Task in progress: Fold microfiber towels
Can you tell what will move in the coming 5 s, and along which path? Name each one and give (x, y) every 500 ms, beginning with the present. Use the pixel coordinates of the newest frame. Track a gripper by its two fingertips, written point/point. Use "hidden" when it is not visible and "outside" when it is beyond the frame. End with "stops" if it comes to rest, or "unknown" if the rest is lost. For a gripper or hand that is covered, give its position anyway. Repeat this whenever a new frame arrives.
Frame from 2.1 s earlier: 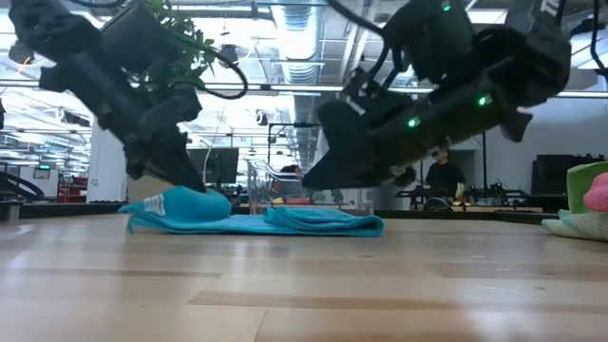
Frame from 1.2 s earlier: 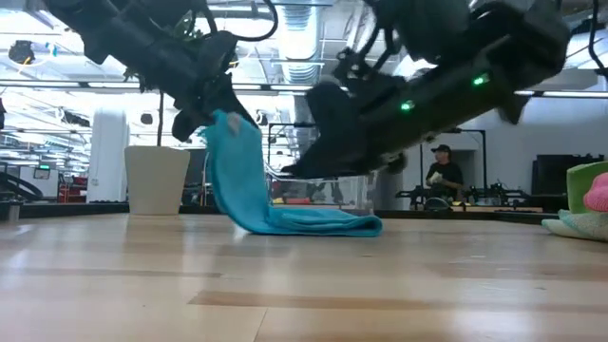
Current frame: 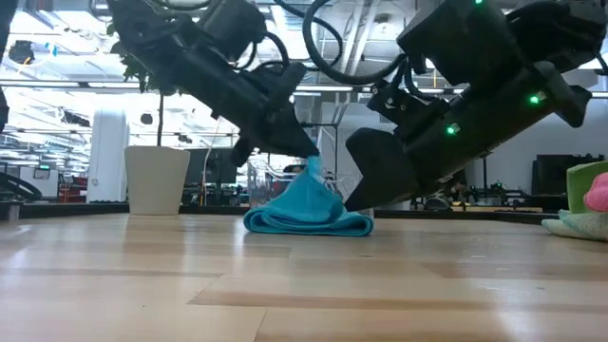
blue microfiber towel: (308, 207) (315, 204) (316, 206) (315, 209) (314, 217) (316, 219) (321, 220) stops
robot's left gripper: (317, 156)/(317, 156) (340, 150)/(340, 150) (342, 149)/(342, 149) (351, 167)/(353, 164) (357, 167)/(366, 159) (291, 125)/(298, 115) (290, 154)/(297, 144) (300, 215)/(311, 211) (305, 222)/(316, 218) (309, 205)/(318, 201) (290, 195)/(295, 193)
robot's right gripper: (347, 208)/(357, 206) (363, 214)/(373, 212) (362, 216)/(372, 213) (364, 213)/(374, 210) (367, 167)/(378, 167) (341, 209)/(352, 211) (352, 157)/(359, 158) (351, 226)/(356, 226) (332, 156)/(336, 158) (330, 226)/(334, 227) (330, 226)/(335, 227)

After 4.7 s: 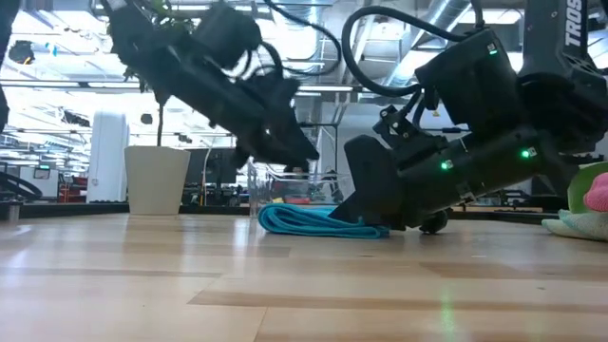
blue microfiber towel: (323, 221) (321, 222) (321, 214) (320, 207) (318, 214) (313, 220) (313, 221) (313, 221) (314, 220) (316, 220) (322, 221)
robot's left gripper: (308, 165)/(317, 159) (286, 228)/(288, 228) (293, 226)/(293, 226) (287, 175)/(287, 175) (291, 179)/(292, 178) (295, 194)/(305, 189) stops
robot's right gripper: (330, 226)/(335, 227) (330, 226)/(335, 227) (339, 155)/(341, 156) (353, 226)/(355, 226) (350, 192)/(353, 193) (336, 197)/(344, 200) (333, 195)/(341, 197) (344, 212)/(350, 209) (351, 217)/(352, 216) (358, 193)/(358, 193) (374, 214)/(377, 213)

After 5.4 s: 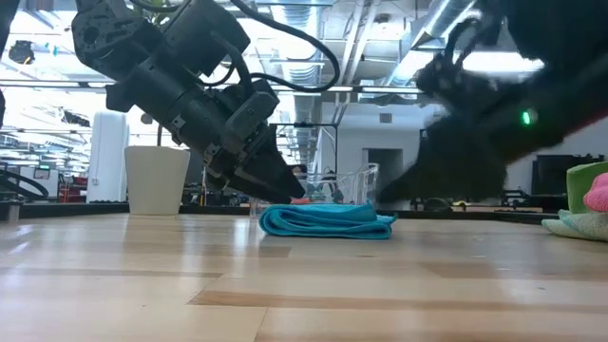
blue microfiber towel: (327, 221) (341, 221) (355, 221) (400, 221) (427, 220) (427, 220) (427, 220) (428, 220) (430, 219) (451, 218) (451, 218)
robot's left gripper: (290, 203)/(301, 197) (290, 201)/(301, 196) (282, 207)/(294, 204) (283, 206)/(295, 204) (286, 203)/(297, 201) (283, 155)/(293, 150) (262, 185)/(266, 185) (269, 187)/(269, 187) (273, 192)/(274, 192) (286, 163)/(286, 163) (294, 155)/(297, 143)
robot's right gripper: (377, 200)/(381, 197) (333, 205)/(343, 204) (357, 228)/(366, 225) (415, 226)/(425, 225) (438, 197)/(448, 194) (401, 172)/(412, 174) (423, 211)/(433, 209) (414, 186)/(425, 185) (415, 223)/(426, 221) (432, 204)/(442, 200) (552, 139)/(563, 150)

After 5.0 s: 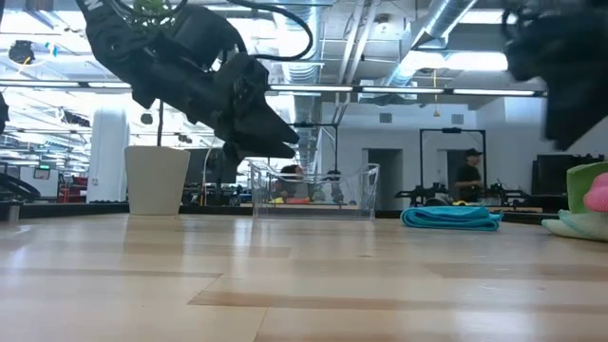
green microfiber towel: (589, 188) (589, 187) (589, 187) (589, 186) (586, 185) (586, 187) (582, 166) (558, 124) (532, 107) stops
robot's left gripper: (294, 155)/(297, 143) (293, 158)/(299, 142) (292, 159)/(299, 143) (291, 161)/(297, 145) (291, 161)/(297, 146) (289, 164)/(295, 149) (289, 164)/(296, 148) (315, 107)/(317, 85) (349, 50)/(351, 29) (413, 109)/(430, 104) (444, 168)/(462, 170)
robot's right gripper: (552, 139)/(563, 150) outside outside outside (606, 139)/(606, 138) outside (606, 174)/(606, 173) (511, 25)/(511, 25) outside outside outside

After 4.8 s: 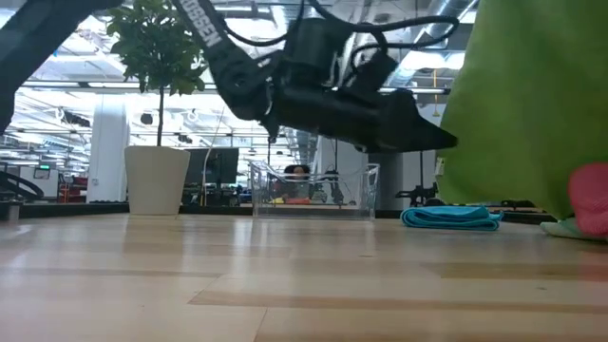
green microfiber towel: (533, 108) (528, 108) (482, 101) (355, 89) (335, 100) (315, 110) (293, 119) (280, 132) (285, 159) (284, 187) (284, 200)
pink microfiber towel: (591, 199) (589, 199) (578, 207) (562, 233) stops
robot's left gripper: (439, 145)/(458, 144) (446, 175)/(453, 177) (372, 96)/(372, 96) outside (225, 11)/(225, 11) (226, 22)/(226, 22) (193, 57)/(193, 57) (132, 37)/(132, 37) (175, 104)/(175, 104) (190, 114)/(190, 114) (198, 139)/(198, 139)
robot's right gripper: outside outside outside outside outside outside (345, 19)/(345, 19) (386, 19)/(386, 20) (393, 94)/(394, 94) (403, 161)/(403, 160) (413, 175)/(413, 174)

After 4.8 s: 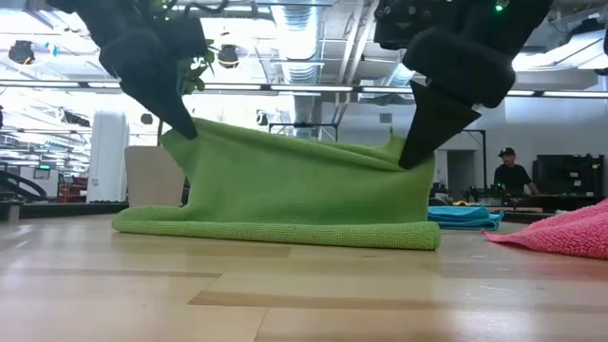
green microfiber towel: (285, 195) (283, 207) (281, 220) (280, 226) (280, 226) (280, 227) (287, 225) (294, 222) (300, 221) (301, 223) (303, 225)
robot's left gripper: (193, 139)/(193, 139) (209, 148)/(209, 148) (221, 170)/(220, 171) (236, 151)/(233, 157) (223, 154)/(213, 146) (223, 155)/(214, 148) (223, 156)/(213, 148) (223, 156)/(213, 148) (231, 149)/(223, 140) (217, 170)/(205, 162) (216, 172)/(202, 165)
robot's right gripper: (411, 167)/(412, 167) (426, 194)/(427, 192) (437, 201)/(441, 195) (425, 140)/(437, 138) (396, 212)/(405, 212) (386, 220)/(392, 220) (384, 212)/(384, 212) (416, 201)/(416, 201) (438, 188)/(438, 188) (443, 199)/(444, 199) (441, 166)/(447, 170)

